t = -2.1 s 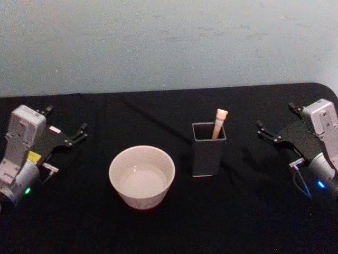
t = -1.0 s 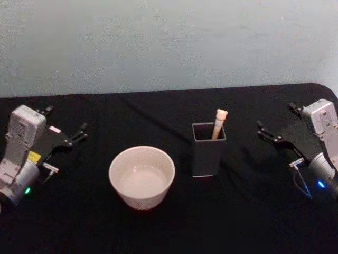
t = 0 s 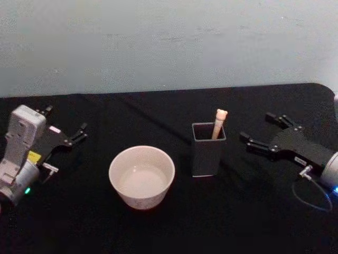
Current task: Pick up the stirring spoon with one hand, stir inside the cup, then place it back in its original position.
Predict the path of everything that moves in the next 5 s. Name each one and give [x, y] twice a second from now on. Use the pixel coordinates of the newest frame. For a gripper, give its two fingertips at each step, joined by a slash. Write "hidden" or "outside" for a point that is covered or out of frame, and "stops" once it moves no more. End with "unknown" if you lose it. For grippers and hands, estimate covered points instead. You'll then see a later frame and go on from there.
metal spoon with bear-topped beige handle: [214, 139] [214, 139] [214, 139] [214, 139] [214, 139] [214, 139] [215, 139] [216, 138] [217, 138] [218, 135] [219, 129]
robot's right gripper: [243, 135]/[268, 116] [228, 131]/[251, 113] [218, 126]/[241, 109] [213, 125]/[235, 107] [212, 126]/[234, 109] [212, 125]/[234, 108] [216, 122]/[230, 111] [221, 119]/[226, 114] [221, 119]/[226, 115] [221, 118]/[226, 114] [223, 108]/[229, 105]

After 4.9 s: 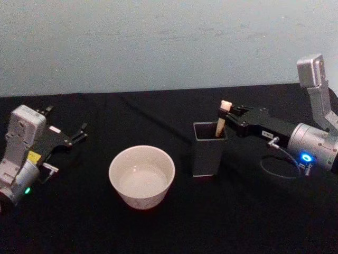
metal spoon with bear-topped beige handle: [218, 133] [220, 114] [223, 95] [210, 93] [187, 103] [171, 113] [164, 126] [157, 138] [155, 140] [153, 142] [145, 151]
robot's right gripper: [223, 111]/[228, 107] [228, 90]/[234, 87] [233, 68]/[238, 65] [230, 56]/[235, 54] [200, 67]/[206, 64] [172, 93]/[177, 89] [160, 109]/[165, 105] [159, 115]/[164, 111] [159, 114]/[164, 110] [157, 114]/[162, 109] [143, 125]/[148, 120]

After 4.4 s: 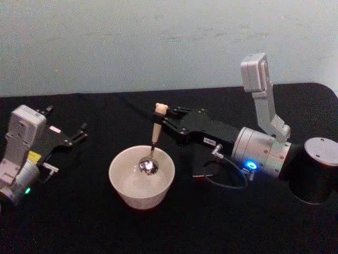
metal spoon with bear-topped beige handle: [155, 140] [146, 149] [138, 158] [139, 154] [149, 147] [156, 155] [148, 163] [135, 159] [133, 156] [147, 154] [157, 156]
robot's right gripper: [158, 115]/[163, 110] [146, 121]/[151, 116] [135, 139]/[140, 133] [134, 134]/[139, 129] [150, 120]/[155, 116] [159, 130]/[164, 125] [145, 147]/[149, 142] [127, 139]/[132, 134] [130, 124]/[135, 120] [149, 120]/[154, 116] [157, 133]/[162, 128]

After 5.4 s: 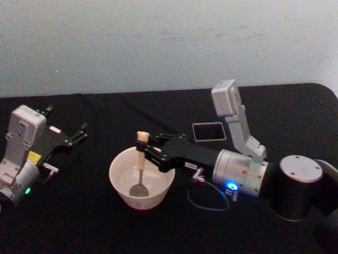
metal spoon with bear-topped beige handle: [141, 166] [128, 158] [143, 143] [143, 155] [144, 166] [139, 157] [137, 149] [149, 146] [152, 146] [156, 135] [162, 116]
robot's right gripper: [140, 143]/[145, 138] [127, 134]/[132, 129] [143, 119]/[148, 115] [155, 126]/[160, 122] [142, 143]/[147, 138] [125, 135]/[131, 130] [136, 124]/[141, 119] [148, 125]/[154, 121] [154, 128]/[159, 123] [154, 111]/[160, 107] [166, 88]/[172, 85]

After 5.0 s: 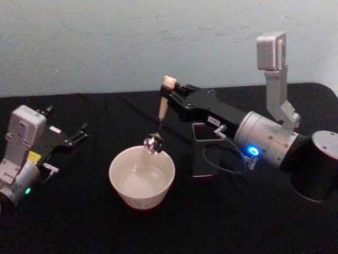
metal spoon with bear-topped beige handle: [162, 116] [182, 102] [205, 95] [221, 96] [222, 104] [217, 117] [212, 131] [209, 138] [209, 141] [209, 141] [212, 140]
robot's right gripper: [166, 88]/[172, 85] [189, 73]/[195, 71] [214, 66]/[220, 64] [232, 68]/[239, 67] [231, 77]/[238, 76] [223, 93]/[229, 91] [216, 108]/[222, 106] [214, 115]/[220, 113] [213, 120]/[219, 117] [213, 120]/[219, 117] [210, 120]/[221, 116]

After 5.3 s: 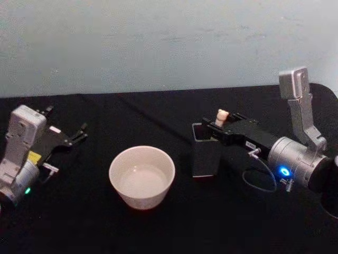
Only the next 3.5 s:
robot's right gripper: [206, 121]/[224, 114] [203, 122]/[229, 112] [235, 65]/[269, 59] [249, 99]/[282, 95] [245, 123]/[277, 118] stops

